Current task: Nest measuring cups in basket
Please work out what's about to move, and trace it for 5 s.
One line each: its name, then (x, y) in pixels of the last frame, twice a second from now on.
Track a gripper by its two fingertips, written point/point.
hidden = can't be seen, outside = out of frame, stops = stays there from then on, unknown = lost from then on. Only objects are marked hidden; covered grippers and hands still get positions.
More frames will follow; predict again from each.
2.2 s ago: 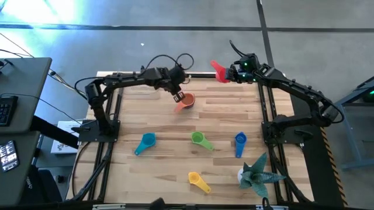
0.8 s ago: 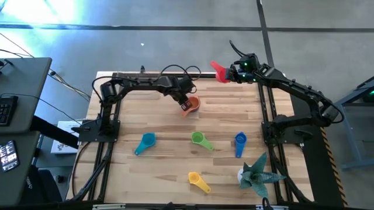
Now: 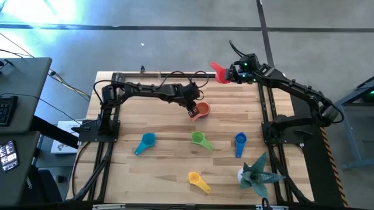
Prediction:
red measuring cup: (221, 73) (216, 79) (207, 85) (205, 91) (203, 97) (202, 102) (201, 107) (201, 111) stops
robot's left gripper: (194, 103)/(195, 105) (192, 102)/(193, 105) (184, 98)/(185, 100) (175, 92)/(177, 94) (172, 93)/(174, 95) (171, 101)/(173, 103) (171, 101)/(173, 103) (171, 101)/(173, 103) (171, 101)/(173, 103) (171, 101)/(173, 103) (170, 104)/(172, 106)
robot's right gripper: (227, 77)/(227, 77) (223, 82)/(223, 82) (213, 86)/(213, 86) (206, 84)/(206, 84) (207, 90)/(207, 90) (203, 98)/(203, 98) (204, 102)/(204, 102) (204, 102)/(204, 102) (204, 103)/(204, 102) (204, 103)/(204, 100) (210, 103)/(210, 101)

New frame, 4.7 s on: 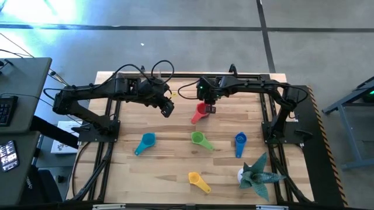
teal measuring cup: (146, 143) (146, 143) (146, 143) (146, 143) (146, 143) (146, 143) (146, 143) (146, 143) (151, 144) (172, 134) (186, 109)
robot's left gripper: (171, 101)/(173, 103) (168, 106)/(170, 109) (154, 114)/(155, 117) (145, 121)/(147, 123) (139, 126)/(141, 129) (147, 133)/(148, 135) (147, 133)/(148, 135) (148, 131)/(149, 134) (150, 133)/(150, 134) (171, 126)/(171, 126) (185, 98)/(185, 98)
robot's right gripper: (206, 100)/(206, 98) (211, 103)/(212, 102) (211, 105)/(213, 103) (210, 115)/(211, 113) (209, 121)/(211, 119) (209, 121)/(211, 119) (209, 121)/(211, 119) (209, 121)/(210, 119) (209, 120)/(210, 118) (209, 111)/(211, 110) (210, 88)/(212, 87)

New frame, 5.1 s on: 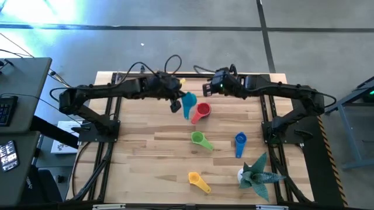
teal measuring cup: (189, 103) (186, 99) (184, 95) (181, 101) (179, 106) (179, 110) (182, 111) (185, 113) (189, 110) (192, 106) (199, 98)
robot's left gripper: (185, 94)/(185, 94) (184, 85)/(184, 85) (179, 87)/(179, 87) (173, 96)/(173, 96) (174, 99)/(174, 99) (175, 101)/(175, 101) (178, 104)/(178, 104) (183, 103)/(183, 103) (184, 103)/(184, 103) (185, 101)/(186, 104) (183, 92)/(184, 94)
robot's right gripper: (210, 84)/(212, 84) (211, 80)/(213, 80) (202, 80)/(204, 79) (196, 93)/(198, 92) (186, 113)/(187, 112) (185, 121)/(187, 120) (183, 121)/(187, 120) (183, 122)/(187, 121) (185, 120)/(185, 120) (189, 119)/(189, 119) (200, 106)/(200, 106)

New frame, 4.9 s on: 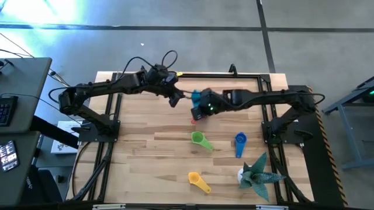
teal measuring cup: (197, 101) (206, 89) (209, 86) (212, 88) (209, 96) (207, 102) (205, 107) (203, 112) stops
robot's left gripper: (183, 93)/(185, 95) (181, 87)/(183, 89) (179, 83)/(181, 85) stops
robot's right gripper: (197, 110)/(197, 110) (207, 97)/(207, 97) (210, 95)/(210, 95) (209, 97)/(209, 97) (205, 102)/(205, 102) (206, 110)/(206, 110) (201, 115)/(201, 115) (198, 116)/(198, 116) stops

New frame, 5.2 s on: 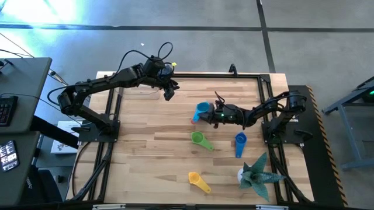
robot's left gripper: (178, 84)/(179, 87) (178, 84)/(179, 87) (178, 84)/(179, 86) (178, 84)/(179, 87) (178, 84)/(179, 86) (178, 84)/(179, 86) (174, 87)/(175, 90) (168, 94)/(169, 97) (168, 95)/(169, 98) (167, 96)/(169, 98) (166, 100)/(168, 103)
robot's right gripper: (197, 115)/(198, 117) (196, 119)/(197, 121) (196, 119)/(197, 121) (198, 124)/(199, 125) (199, 121)/(200, 123) (196, 121)/(197, 122) (192, 121)/(193, 122) (198, 124)/(201, 123) (210, 129)/(212, 128) (211, 131)/(215, 128) (204, 133)/(208, 130)

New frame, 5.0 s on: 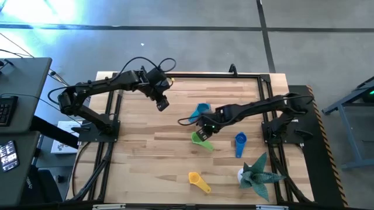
green measuring cup: (201, 140) (201, 140) (201, 140) (198, 141) (194, 139) (193, 128) (195, 114) (205, 103) (214, 96) (218, 92) (218, 92)
robot's left gripper: (166, 100)/(168, 103) (167, 101)/(168, 103) (167, 100)/(168, 103) (167, 100)/(168, 103) (167, 100)/(168, 103) (166, 101)/(166, 104) (166, 101)/(166, 104) (171, 99)/(171, 102) (178, 104)/(179, 107) (184, 107)/(185, 109) (189, 112)/(191, 114)
robot's right gripper: (204, 133)/(208, 130) (201, 135)/(204, 132) (201, 136)/(203, 135) (199, 138)/(200, 138) (196, 137)/(196, 137) (197, 122)/(197, 122) (199, 111)/(199, 111) (212, 103)/(212, 103) (220, 96)/(220, 96) (224, 91)/(224, 91) (224, 91)/(224, 91)

